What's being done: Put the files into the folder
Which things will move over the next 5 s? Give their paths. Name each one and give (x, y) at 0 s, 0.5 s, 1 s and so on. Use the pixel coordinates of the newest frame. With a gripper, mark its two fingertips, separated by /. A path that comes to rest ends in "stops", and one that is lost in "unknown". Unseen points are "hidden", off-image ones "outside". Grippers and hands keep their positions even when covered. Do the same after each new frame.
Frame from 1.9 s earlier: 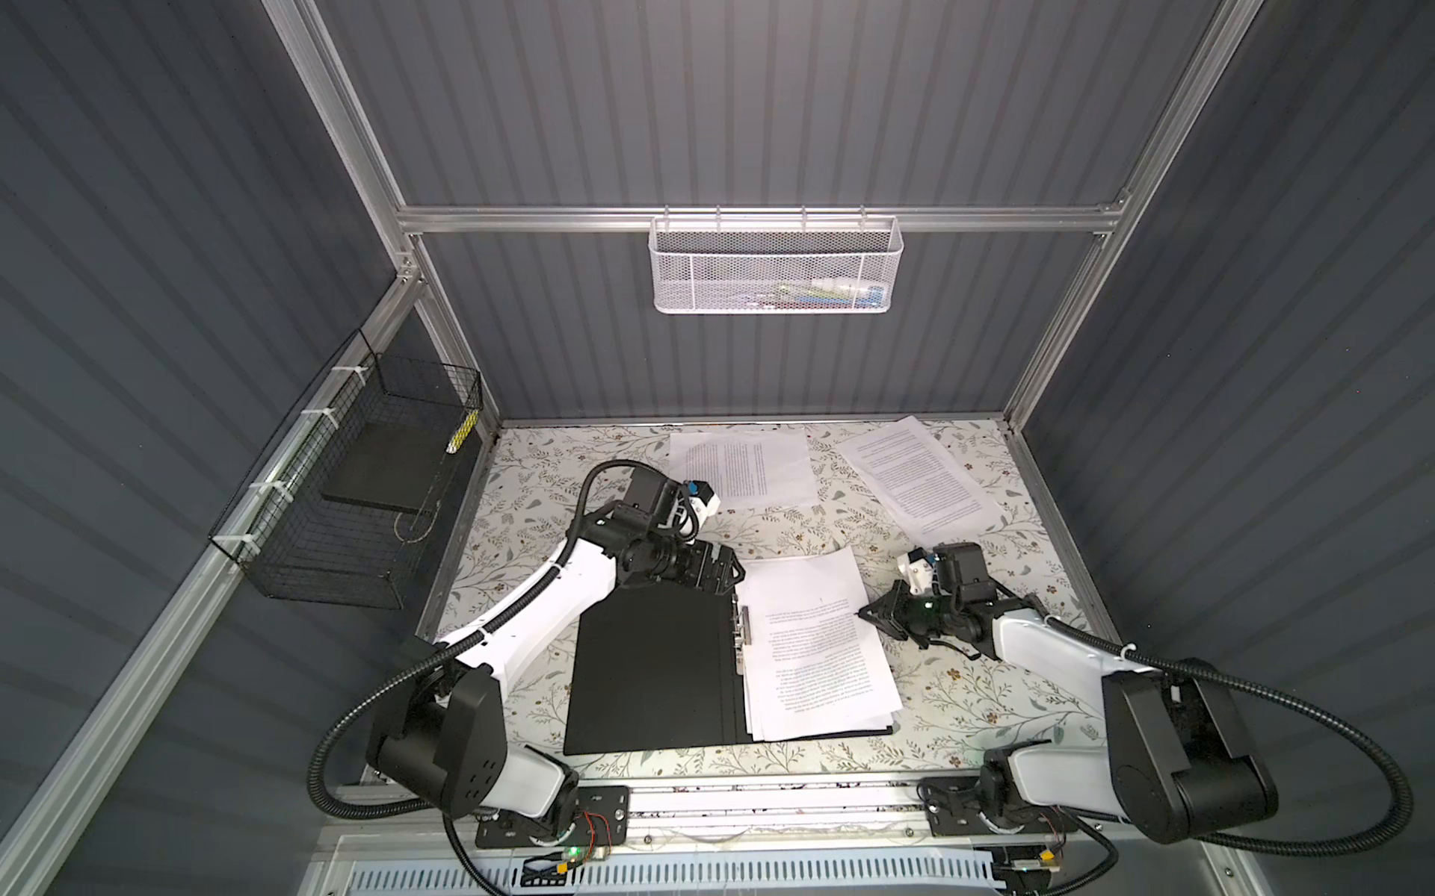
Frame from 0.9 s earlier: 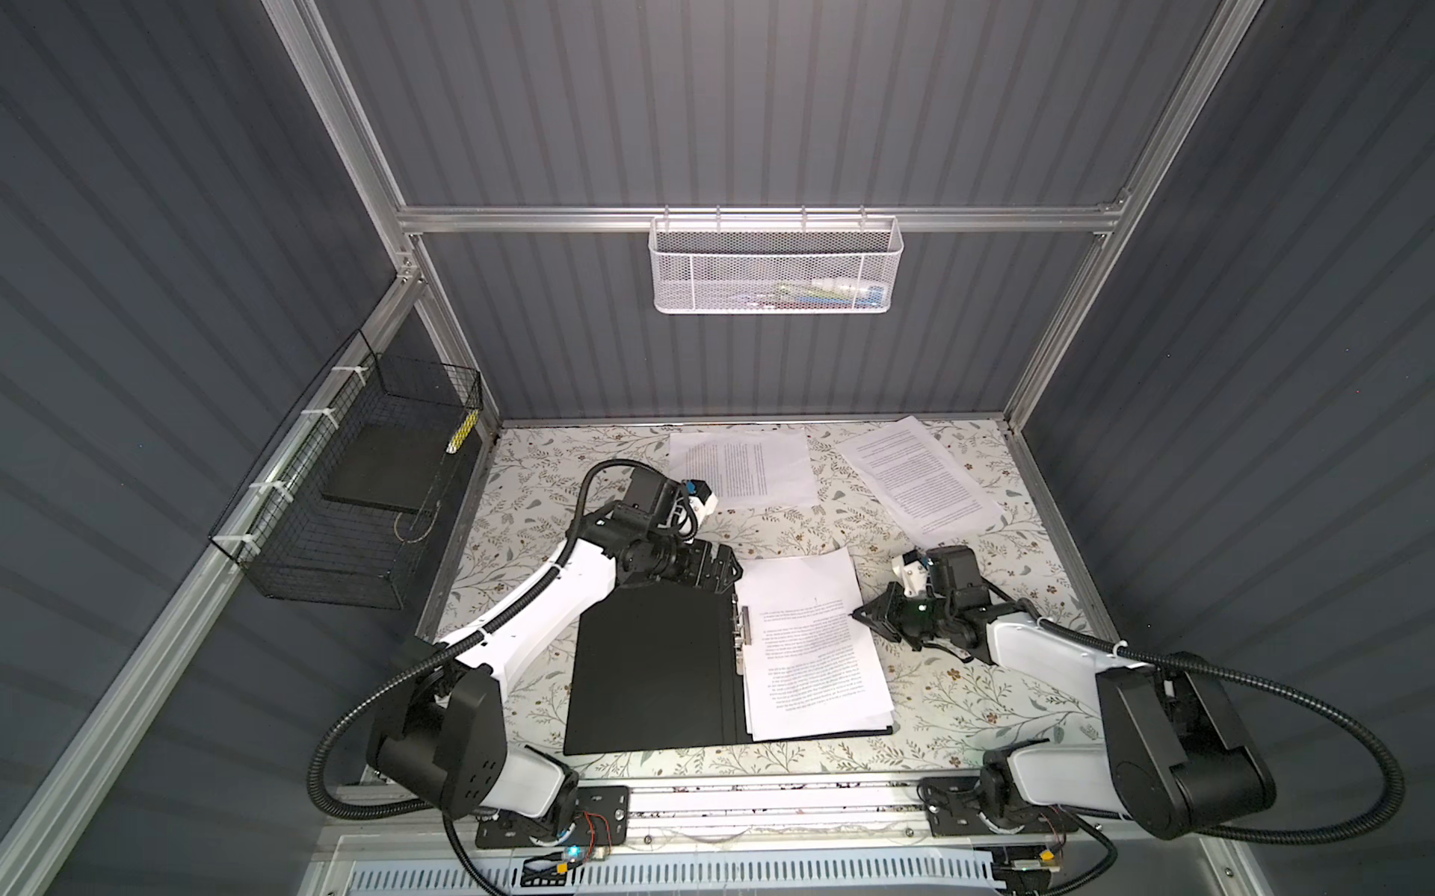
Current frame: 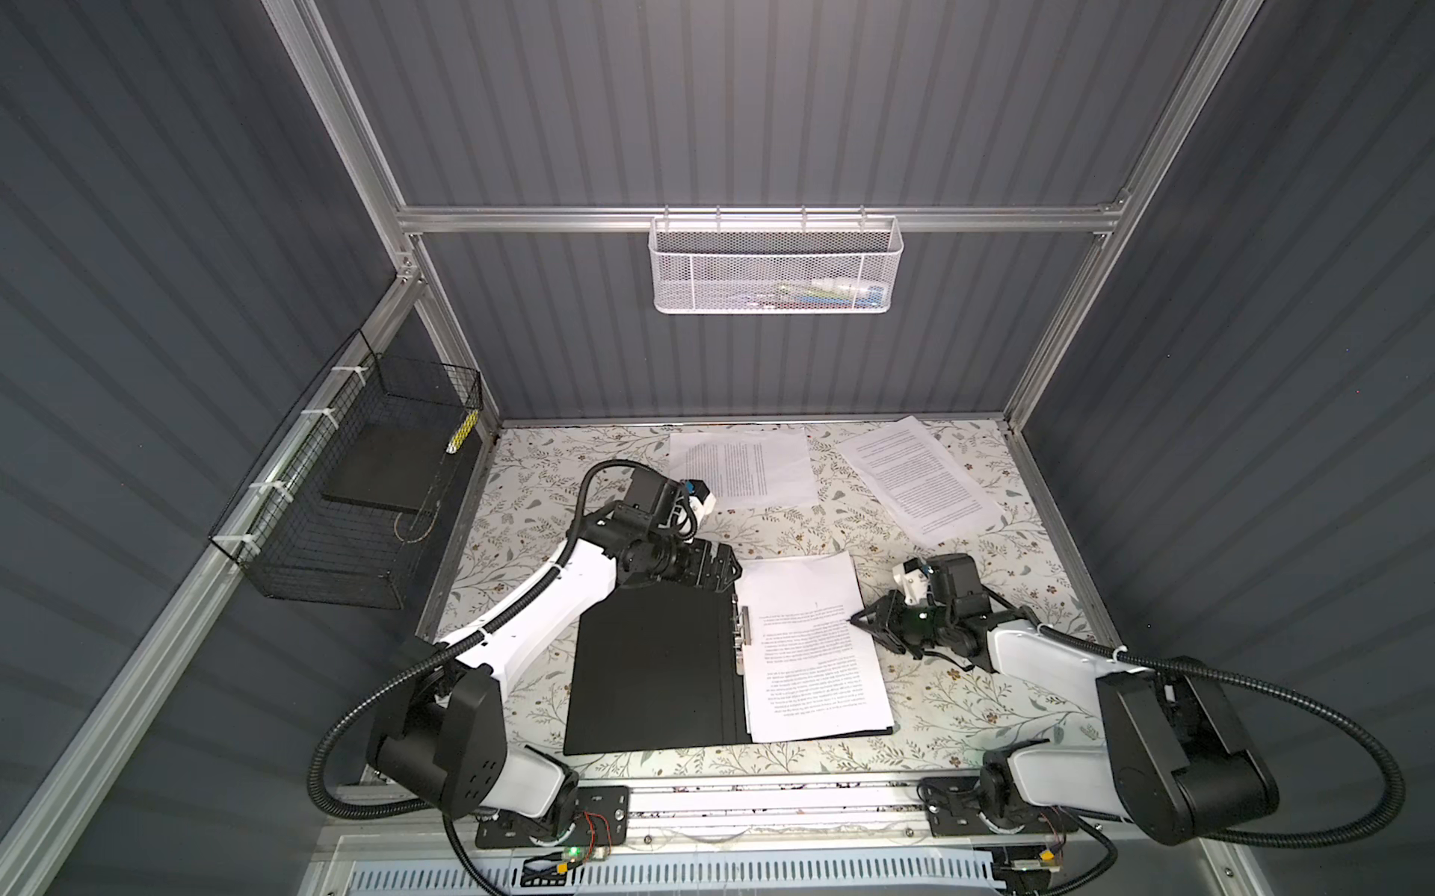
printed paper sheet: (742, 468) (743, 467) (744, 465) (745, 462) (749, 454) (748, 456) (741, 458) (750, 457) (771, 458) (792, 459) (792, 459)
robot's left gripper: (692, 563)/(739, 573) (690, 546)/(730, 523) (726, 524)/(751, 491) (734, 493)/(747, 457) (735, 461)/(742, 428) (714, 461)/(732, 428) (656, 446)/(688, 423) (673, 463)/(704, 449) (710, 481)/(735, 466) (746, 488)/(769, 470) (741, 481)/(766, 463)
robot's right gripper: (852, 619)/(860, 627) (853, 579)/(891, 605) (847, 559)/(883, 582) (850, 553)/(880, 578) (850, 554)/(879, 580) (850, 561)/(878, 588) (843, 513)/(873, 539) (837, 504)/(866, 529) (829, 479)/(858, 503) (822, 473)/(845, 502) (817, 468)/(839, 499)

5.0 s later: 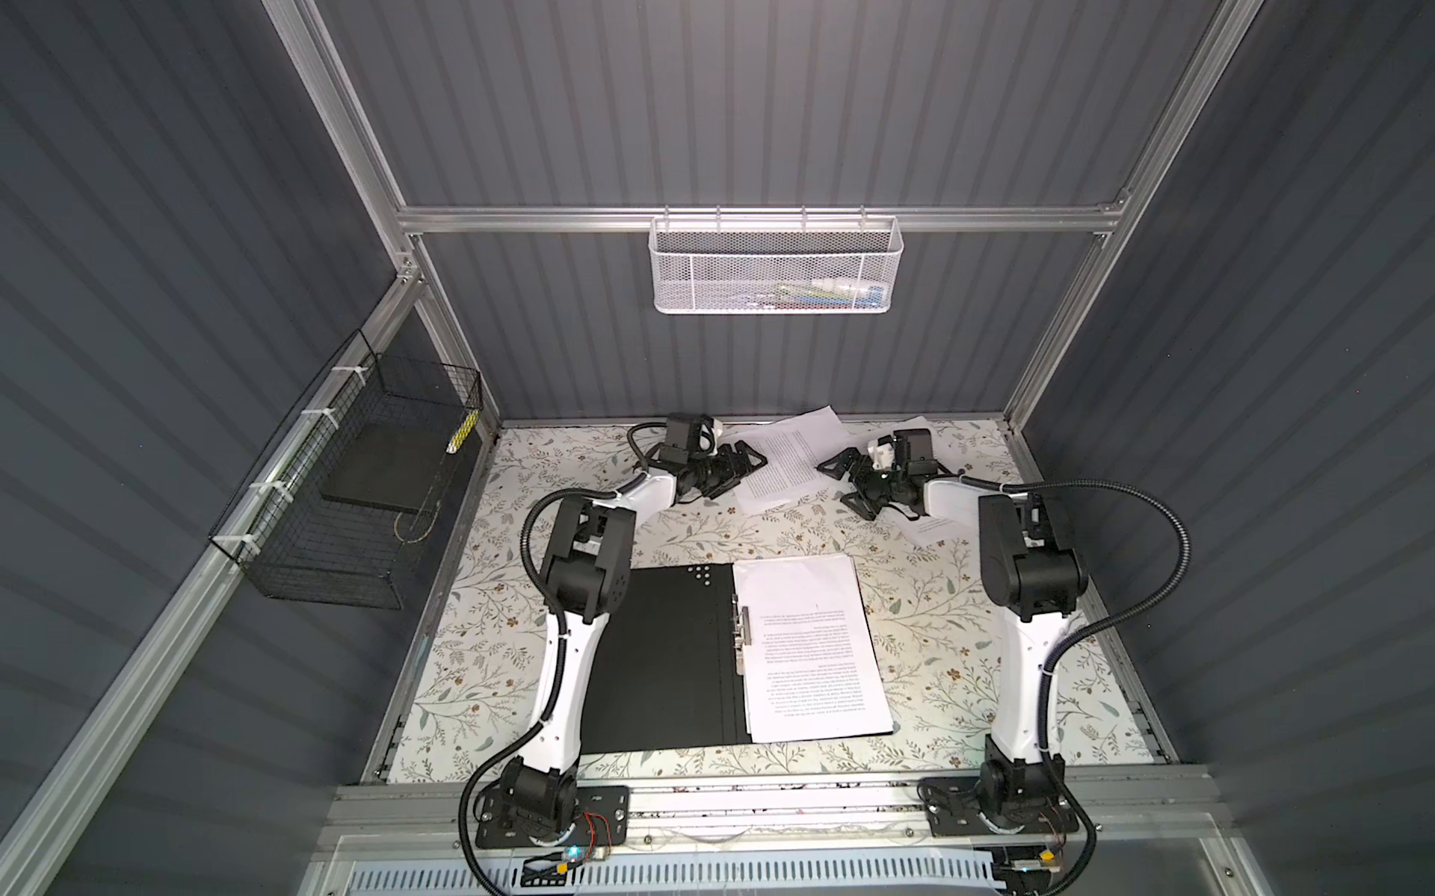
printed paper sheet: (792, 459) (792, 459) (787, 459) (776, 457) (757, 455) (728, 465) (724, 482) stops
robot's left gripper: (741, 478)/(766, 460) (759, 479)/(786, 466) (757, 495)/(785, 484) (756, 497)/(785, 487) (757, 499)/(786, 489) (761, 503)/(786, 491) (761, 520)/(787, 506) (705, 464)/(730, 445) (702, 487)/(729, 470) (708, 489)/(735, 473) (714, 491)/(740, 475)
robot's right gripper: (817, 468)/(838, 499) (814, 463)/(834, 496) (806, 457)/(824, 491) (784, 453)/(799, 487) (772, 459)/(782, 482) (766, 468)/(771, 481) (772, 486)/(780, 502) (770, 485)/(784, 506) (763, 489)/(781, 509) (748, 483)/(769, 504) (736, 467)/(754, 488)

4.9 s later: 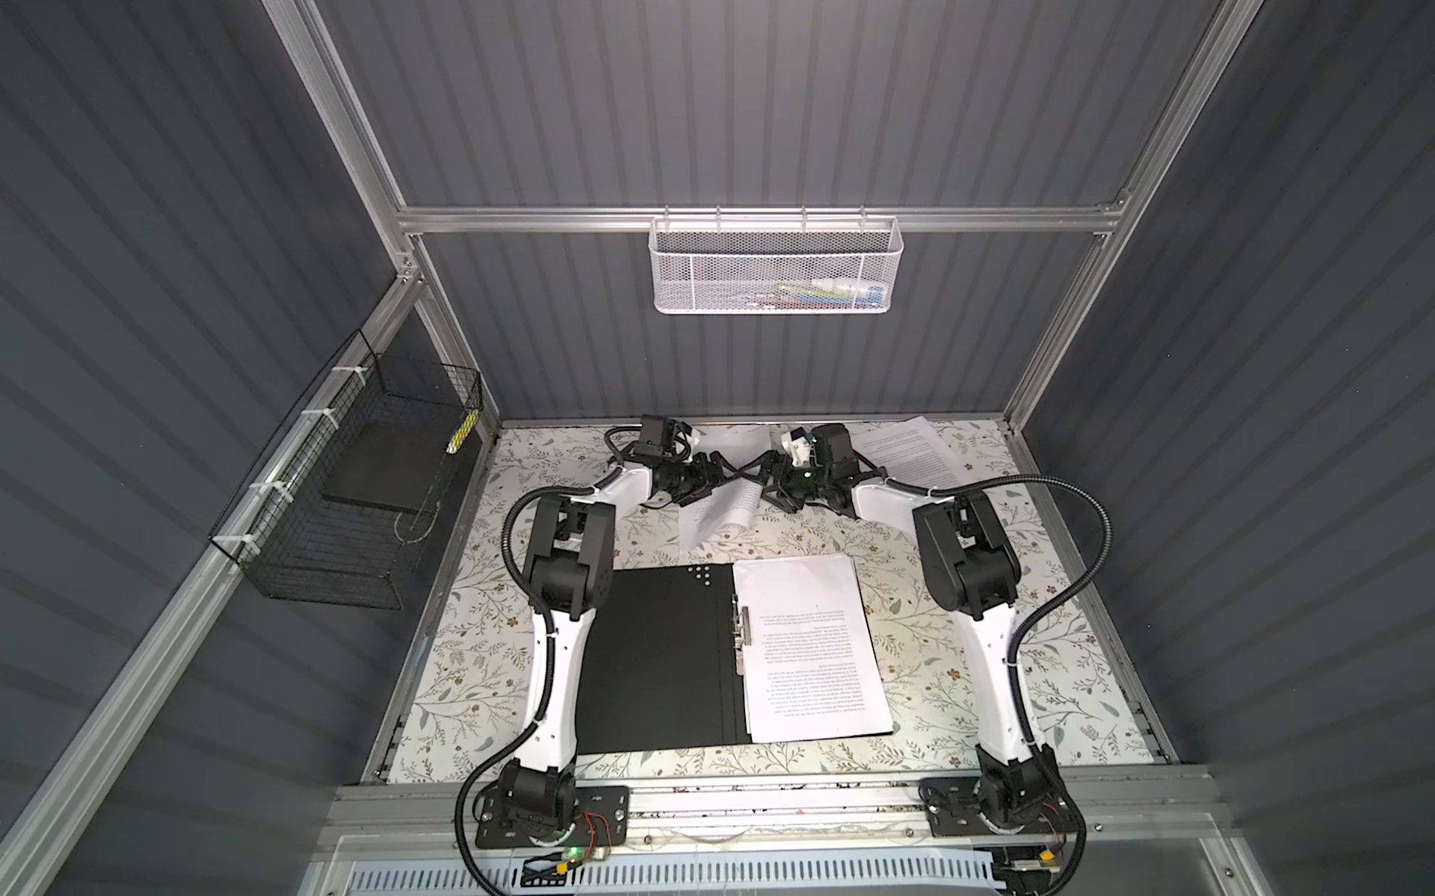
printed paper sheet: (726, 482) (729, 486) (731, 486) (757, 475) (799, 515) (808, 584) (816, 644) stops
robot's left gripper: (713, 491)/(740, 475) (715, 491)/(741, 476) (717, 491)/(742, 476) (705, 461)/(738, 445) (671, 473)/(713, 467) (668, 520)/(711, 518) (670, 524)/(713, 522) (674, 529)/(716, 526) stops
robot's right gripper: (737, 472)/(756, 493) (744, 449)/(759, 467) (754, 471)/(757, 475) (765, 435)/(766, 435) (844, 517)/(845, 518) (859, 620)/(860, 620) (854, 631)/(855, 632) (853, 643)/(854, 644) (846, 641)/(847, 642) (843, 626)/(871, 645) (887, 525)/(929, 554)

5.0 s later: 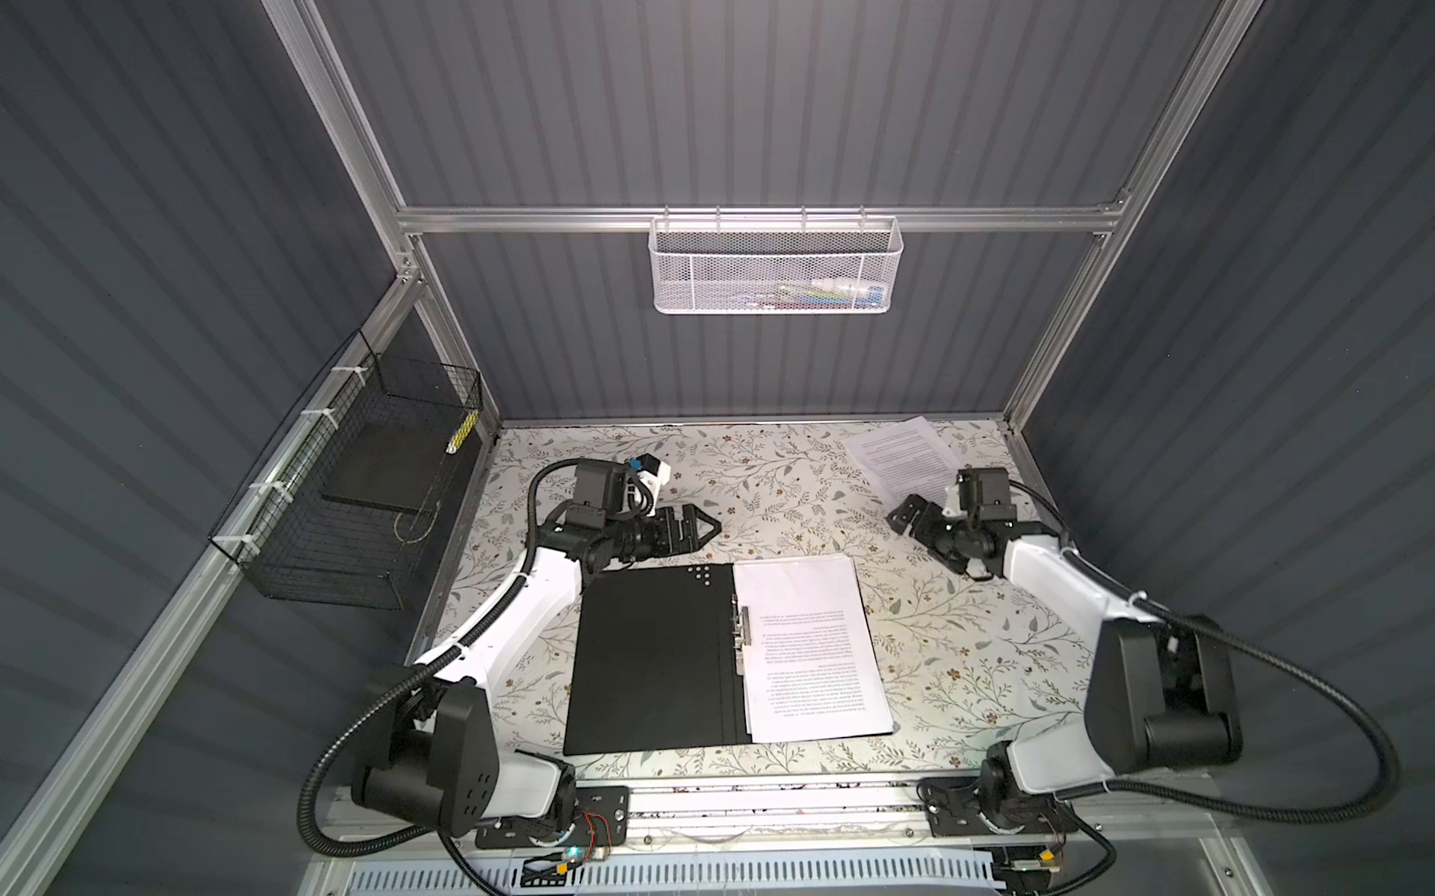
printed paper sheet: (924, 479) (922, 479) (917, 504) (923, 539) (924, 549) (920, 553) (913, 552) (905, 550) stops
robot's left gripper: (680, 537)/(721, 529) (722, 546)/(763, 539) (740, 524)/(780, 516) (831, 527)/(872, 526) (864, 530)/(902, 524) (856, 532)/(895, 526) (845, 528)/(884, 526) (844, 528)/(883, 528) (843, 528)/(880, 530) stops
robot's right gripper: (889, 517)/(930, 546) (899, 481)/(931, 513) (892, 508)/(915, 547) (910, 524)/(938, 564) (958, 505)/(990, 544) (947, 519)/(974, 560) (931, 533)/(959, 572) (933, 511)/(966, 546) (910, 514)/(941, 547) (895, 488)/(916, 519) (914, 507)/(949, 535)

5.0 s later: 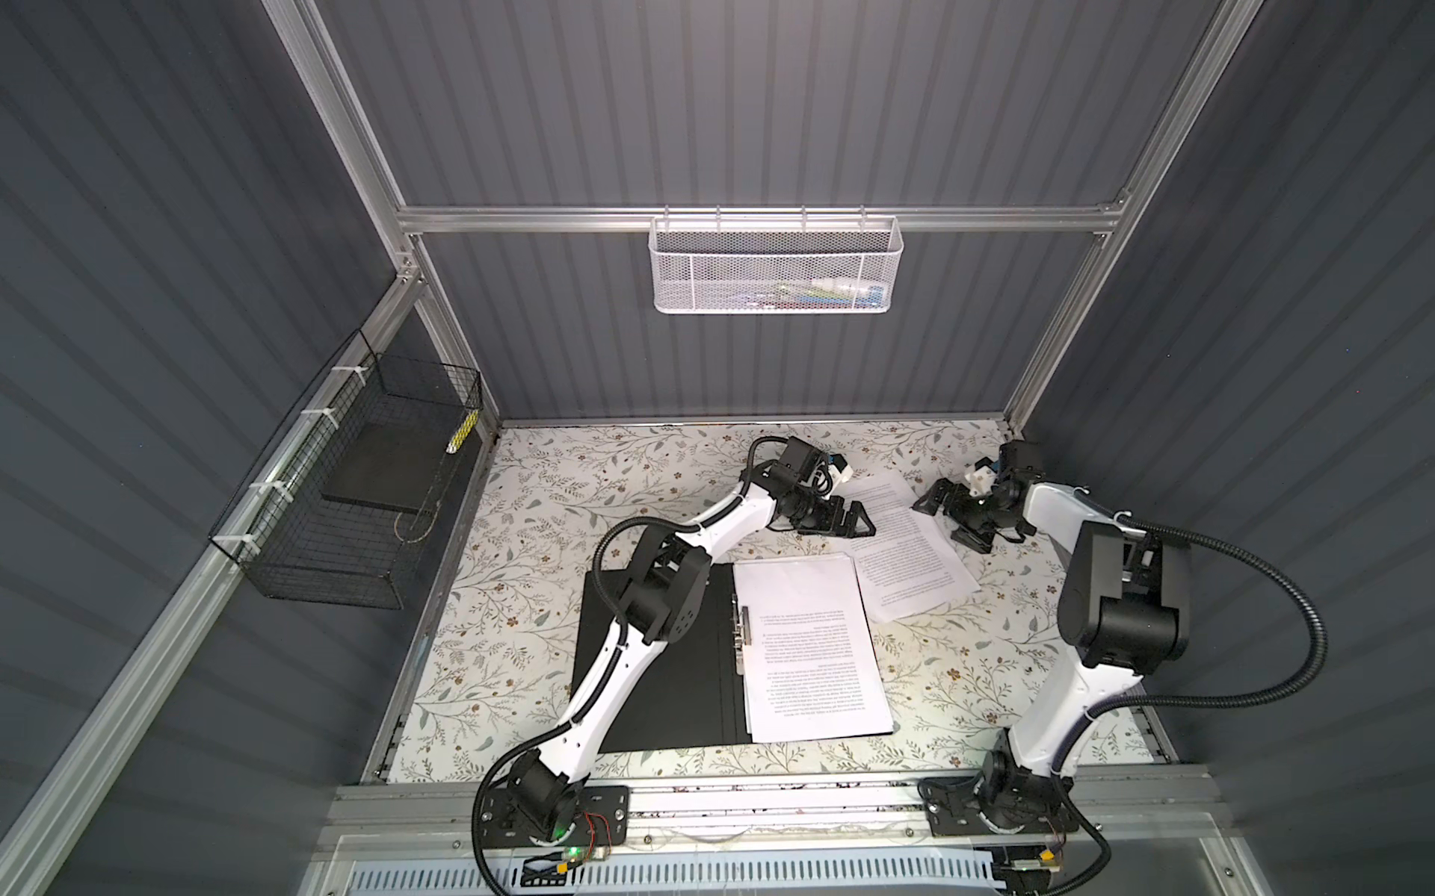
printed paper sheet: (901, 544) (900, 544) (895, 543) (884, 542) (874, 541) (870, 540) (873, 536) (863, 520) (849, 501) (843, 498) (835, 492)
robot's left gripper: (834, 529)/(870, 531) (833, 529)/(869, 530) (831, 527)/(866, 529) (831, 528)/(866, 530) (830, 527)/(865, 529) (827, 526)/(860, 527) (823, 525)/(855, 525) (812, 518)/(845, 517) (781, 499)/(814, 495) stops
robot's right gripper: (914, 507)/(950, 535) (927, 529)/(966, 558) (913, 533)/(946, 565) (895, 508)/(923, 537) (879, 505)/(905, 535) (867, 498)/(879, 532) (887, 512)/(907, 547) (921, 530)/(952, 567) (911, 506)/(939, 542) (886, 489)/(913, 526) (853, 481)/(876, 520)

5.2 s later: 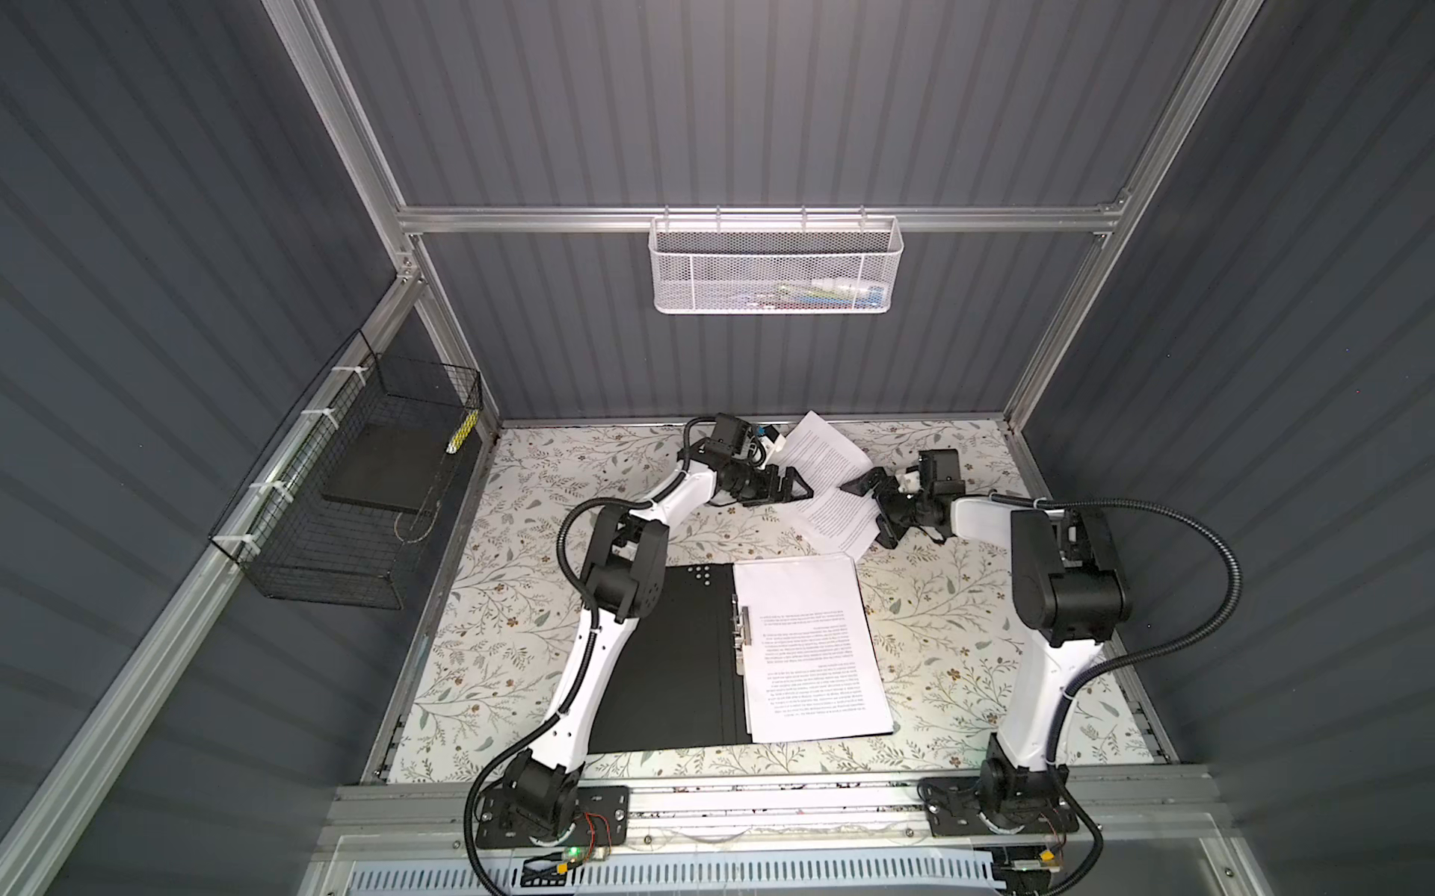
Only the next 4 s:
printed paper sheet: (832, 488) (831, 492) (832, 490) (864, 467) (855, 503) (817, 579) (815, 615) (815, 633) (812, 643)
robot's left gripper: (781, 500)/(812, 496) (781, 500)/(812, 496) (778, 498)/(809, 491) (776, 466)/(808, 455) (722, 465)/(766, 461) (698, 511)/(744, 512) (696, 520)/(743, 522) stops
robot's right gripper: (842, 487)/(861, 526) (846, 490)/(864, 518) (855, 504)/(861, 510) (878, 491)/(879, 492) (889, 473)/(890, 474) (851, 622)/(852, 623) (848, 650)/(849, 651) (846, 671)/(848, 673) (828, 669)/(857, 696)

